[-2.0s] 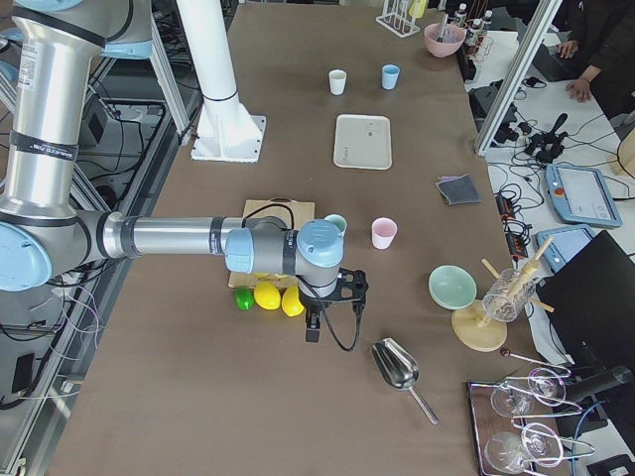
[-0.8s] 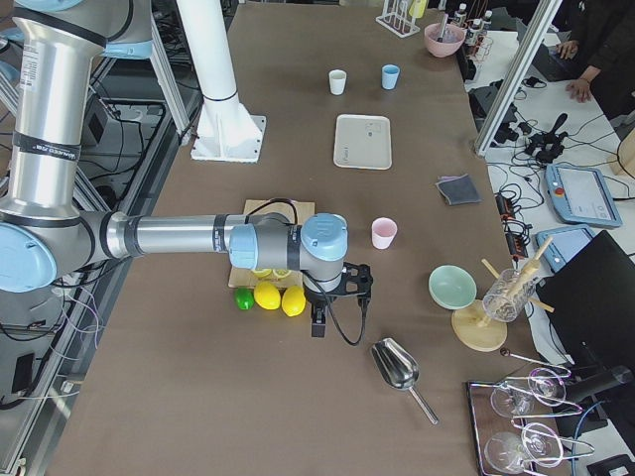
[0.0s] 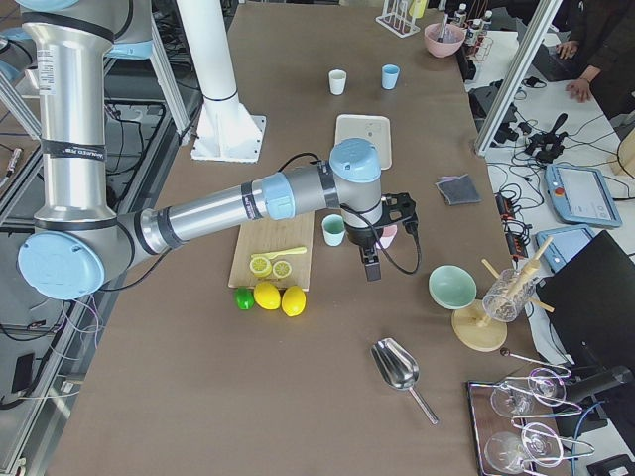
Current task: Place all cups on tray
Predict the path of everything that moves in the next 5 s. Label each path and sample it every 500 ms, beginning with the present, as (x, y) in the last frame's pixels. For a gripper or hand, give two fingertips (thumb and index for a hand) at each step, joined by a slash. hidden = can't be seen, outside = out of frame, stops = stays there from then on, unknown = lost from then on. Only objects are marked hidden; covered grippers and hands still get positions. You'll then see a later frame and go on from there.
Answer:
white cup: (337, 82) (337, 82) (337, 82) (337, 82) (337, 82) (339, 86) (344, 98) (350, 111) (350, 116) stops
robot's left gripper: outside outside/(367, 2) (358, 33)/(355, 38) (344, 64)/(342, 71) (340, 73)/(338, 78) (338, 80)/(338, 80) (352, 90)/(352, 90) (354, 106)/(354, 107) (352, 108)/(351, 111) (367, 67)/(364, 77) (371, 20)/(364, 30)
robot's right gripper: (365, 247)/(373, 278) (375, 228)/(380, 258) (377, 221)/(376, 248) (374, 222)/(373, 249) (374, 223)/(372, 249) (374, 223)/(372, 250) (374, 224)/(372, 251) (373, 225)/(371, 252) (373, 225)/(372, 251) (383, 222)/(383, 248) (389, 222)/(391, 245)

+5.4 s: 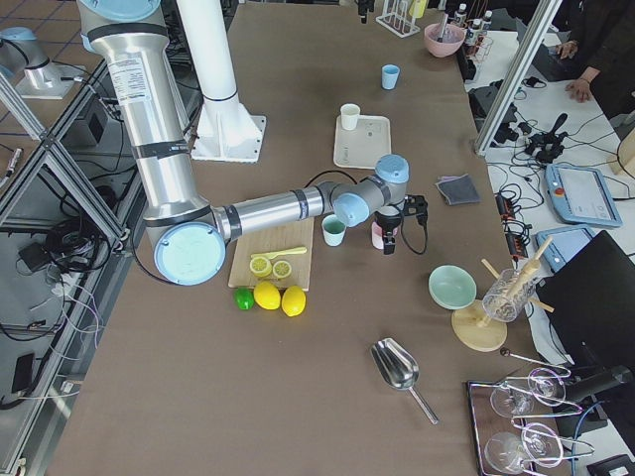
pink cup: (384, 233) (383, 229) (383, 213) (382, 169) (380, 144) (378, 150) stops
hand on the left: (574, 53)/(566, 58) (574, 53)/(566, 58) (574, 53)/(566, 58) (574, 53)/(566, 58) (574, 53)/(566, 58) (574, 53)/(566, 58) (574, 53)/(566, 58) (574, 53)/(564, 57) (572, 52)/(561, 56) (568, 52)/(556, 55) (564, 52)/(551, 55)
robot's left gripper: (370, 14)/(363, 24) (370, 14)/(364, 24) (371, 15)/(364, 25) (371, 15)/(364, 26) (371, 16)/(364, 26) (371, 16)/(364, 26) (380, 21)/(374, 32) (395, 37)/(392, 47) (394, 61)/(392, 70) (392, 69)/(390, 77) (392, 75)/(392, 75)
robot's right gripper: (384, 233)/(387, 253) (380, 241)/(381, 247) (388, 220)/(388, 221) (388, 173)/(387, 174) (376, 151)/(376, 152) (376, 147)/(373, 153) (388, 134)/(380, 151) (382, 150)/(378, 171) (371, 172)/(370, 195) (370, 179)/(370, 202) (370, 182)/(371, 206)

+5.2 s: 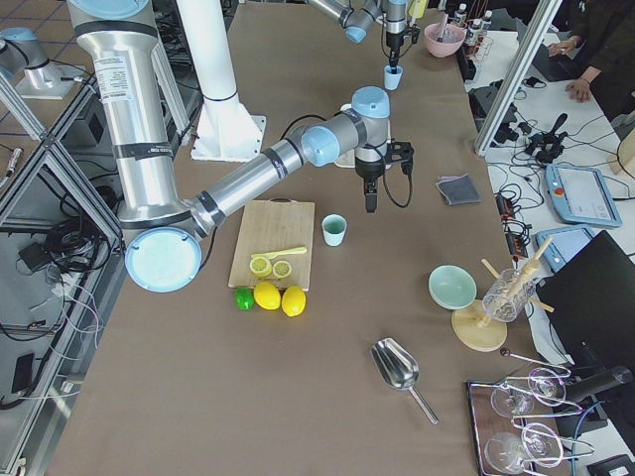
blue cup: (392, 77) (389, 90) (382, 106) (376, 119) stops
green cup: (334, 230) (334, 230) (334, 230) (334, 230) (334, 230) (334, 230) (334, 230) (335, 229) (345, 196) (352, 166) (353, 146)
hand on the left: (563, 52)/(550, 55) (563, 51)/(550, 55) (563, 51)/(550, 55) (564, 51)/(552, 55) (571, 53)/(560, 56) stops
robot's left gripper: (393, 75)/(393, 75) (388, 89)/(388, 90) (377, 113)/(376, 113) (376, 115)/(376, 116) (384, 77)/(382, 86) (385, 39)/(380, 49) stops
robot's right gripper: (369, 188)/(371, 212) (358, 224)/(361, 251) (349, 240)/(352, 268) (349, 241)/(352, 269) (352, 231)/(352, 258) (342, 222)/(340, 246) (334, 227)/(333, 247) (334, 236)/(334, 243) (346, 213)/(346, 214) (348, 169)/(347, 169) (349, 147)/(349, 147)

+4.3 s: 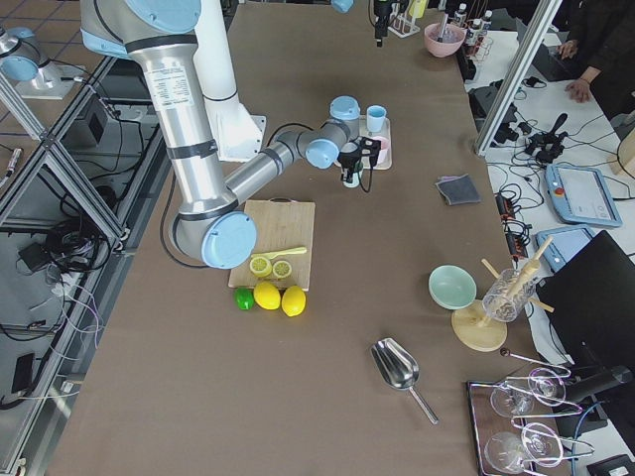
green cup: (351, 174) (352, 153) (353, 140) stops
robot's left gripper: (384, 38)/(378, 48) (383, 39)/(378, 49) (383, 39)/(378, 49) (383, 39)/(378, 49) (378, 25)/(372, 35) outside/(362, 7) outside/(347, 1) outside outside outside outside
robot's right gripper: (350, 183)/(350, 184) (348, 150)/(347, 151) (352, 144)/(351, 147) (367, 134)/(361, 150) (386, 171)/(386, 192) (363, 256)/(369, 286) (311, 310)/(307, 346) (313, 316)/(310, 352) stops

